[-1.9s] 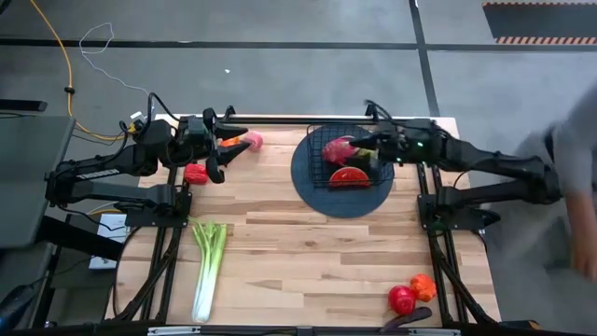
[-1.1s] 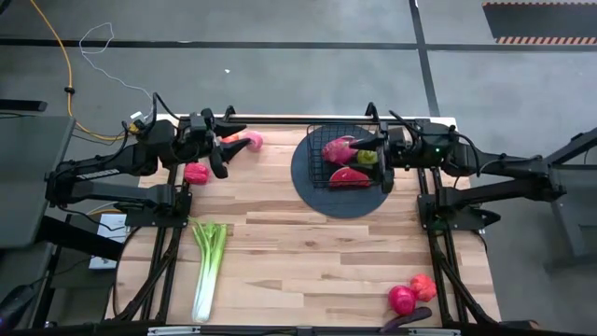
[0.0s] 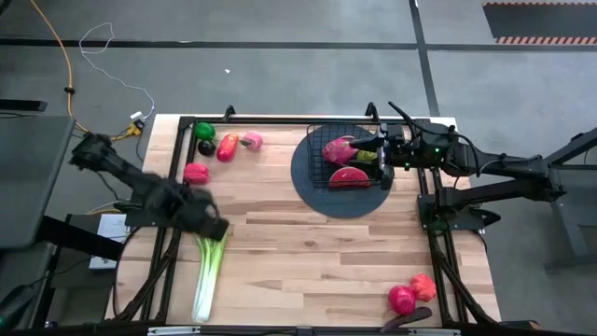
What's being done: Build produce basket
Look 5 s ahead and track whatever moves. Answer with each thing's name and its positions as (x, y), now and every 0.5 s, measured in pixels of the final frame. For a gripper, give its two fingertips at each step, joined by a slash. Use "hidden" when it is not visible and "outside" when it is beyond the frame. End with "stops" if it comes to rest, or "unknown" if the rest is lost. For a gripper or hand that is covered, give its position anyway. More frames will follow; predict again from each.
green celery bunch: (208, 267) (208, 267) (208, 267) (211, 265) (225, 255) (245, 202) (248, 125) (249, 109) (269, 117) (293, 127) (302, 131)
robot's left gripper: (195, 230)/(215, 237) (195, 273)/(217, 280) (198, 270)/(219, 275) (201, 270)/(219, 272) (221, 259)/(225, 260) (252, 208)/(254, 210) (264, 131)/(265, 135) (267, 127)/(268, 131) (297, 134)/(297, 138) (314, 142)/(314, 145) (316, 143)/(316, 147)
robot's right gripper: (349, 162)/(349, 146) (349, 162)/(349, 147) (349, 165)/(350, 149) (349, 165)/(350, 149) (349, 165)/(350, 149) (349, 164)/(350, 149) (349, 156)/(350, 141) (346, 156)/(348, 142) (320, 167)/(321, 151) (307, 169)/(310, 154) (303, 169)/(305, 155)

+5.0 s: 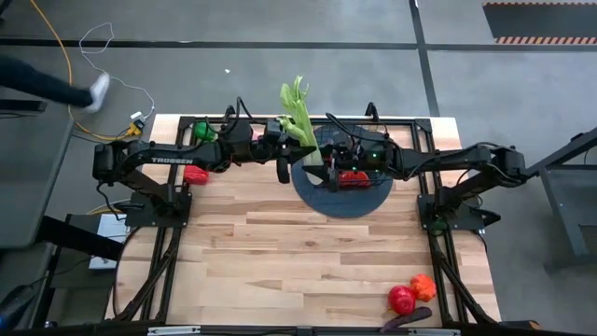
green celery bunch: (302, 131) (316, 121) (330, 117) (342, 116) (354, 118) (357, 123) (336, 122) (329, 149) (340, 164) stops
robot's left gripper: (316, 143)/(316, 147) (312, 136)/(313, 145) (279, 129)/(280, 140) (270, 121)/(272, 131) (270, 121)/(272, 132) (270, 121)/(272, 131) (270, 121)/(272, 131) (269, 119)/(272, 129) stops
robot's right gripper: (303, 169)/(305, 155) (308, 159)/(309, 155) (352, 143)/(353, 139) (351, 127)/(353, 127) (335, 138)/(339, 139) (338, 139)/(342, 141) (332, 141)/(336, 139) (348, 170)/(348, 165) (360, 172)/(360, 167) (364, 172)/(363, 166) (364, 175)/(363, 163)

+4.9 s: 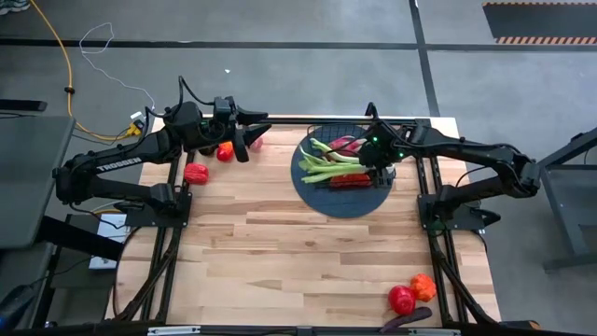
robot's left gripper: (268, 115)/(271, 124) (268, 115)/(271, 124) (268, 115)/(271, 124) (268, 115)/(271, 124) (268, 115)/(271, 125) (268, 116)/(271, 125) (268, 117)/(271, 126) (268, 117)/(271, 126) (266, 122)/(268, 132) (261, 133)/(262, 141) (261, 135)/(261, 143)
robot's right gripper: (364, 175)/(363, 164) (360, 178)/(359, 165) (356, 177)/(356, 164) (356, 180)/(355, 167) (356, 179)/(354, 166) (357, 175)/(356, 163) (356, 176)/(355, 164) (354, 174)/(353, 155) (343, 153)/(345, 136) (343, 150)/(341, 133) (344, 149)/(341, 133)

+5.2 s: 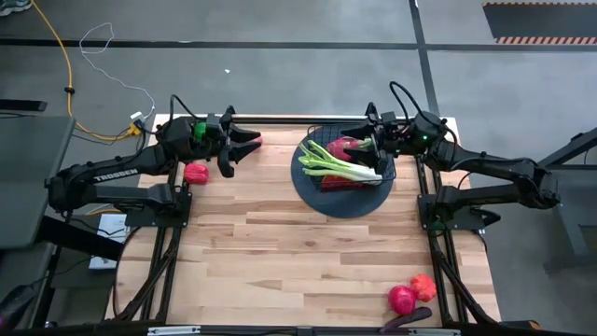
orange-red mango: hidden hidden (228, 147) (228, 147) (228, 147) (228, 147) (229, 146) (229, 136) (238, 115) (254, 109) (275, 138)
robot's left gripper: (261, 135)/(261, 143) (260, 134)/(261, 142) (259, 128)/(261, 144) (243, 118)/(257, 130) (219, 135)/(237, 143) (221, 144)/(238, 152) (222, 146)/(238, 153) (222, 144)/(232, 149) (234, 107)/(245, 112) (256, 114)/(260, 125) (271, 138)/(272, 150)

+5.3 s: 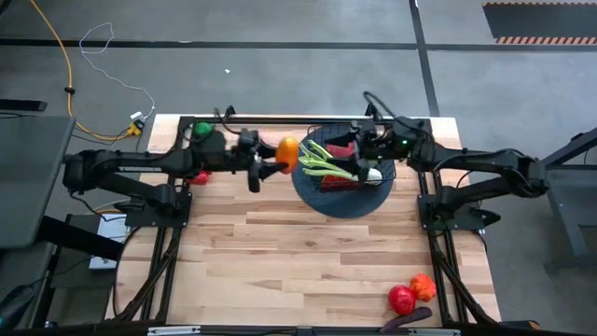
orange-red mango: (287, 155) (303, 171) (304, 162) (309, 164) (323, 160) (337, 156) (348, 152) (351, 146) (355, 141) (356, 143) (354, 154)
robot's left gripper: (288, 155)/(289, 166) (305, 162)/(306, 175) (305, 159)/(306, 172) (308, 160)/(311, 172) (308, 160)/(311, 172) (291, 145)/(295, 161) (246, 120)/(251, 136) (248, 136)/(252, 153) stops
robot's right gripper: (326, 160)/(323, 143) (312, 168)/(310, 151) (311, 169)/(309, 151) (310, 168)/(309, 150) (310, 163)/(309, 153) (325, 154)/(325, 144) (358, 153)/(358, 143) (360, 149)/(361, 139) (358, 142)/(360, 133) (347, 145)/(350, 135) (342, 161)/(342, 152)

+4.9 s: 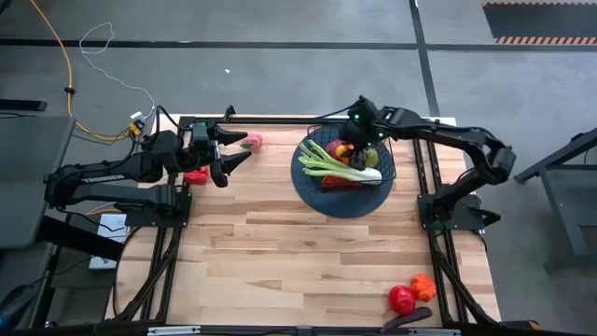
robot's left gripper: (248, 135)/(252, 152) (248, 135)/(251, 152) (248, 134)/(251, 151) (249, 138)/(252, 154) (249, 138)/(252, 154) (249, 138)/(252, 154) (247, 135)/(252, 150) (245, 132)/(252, 146) (209, 143)/(224, 156) (200, 152)/(209, 170) (193, 164)/(198, 182)
robot's right gripper: (341, 158)/(342, 149) (343, 162)/(345, 150) (345, 160)/(348, 143) (348, 158)/(349, 140) (333, 172)/(332, 155) stops

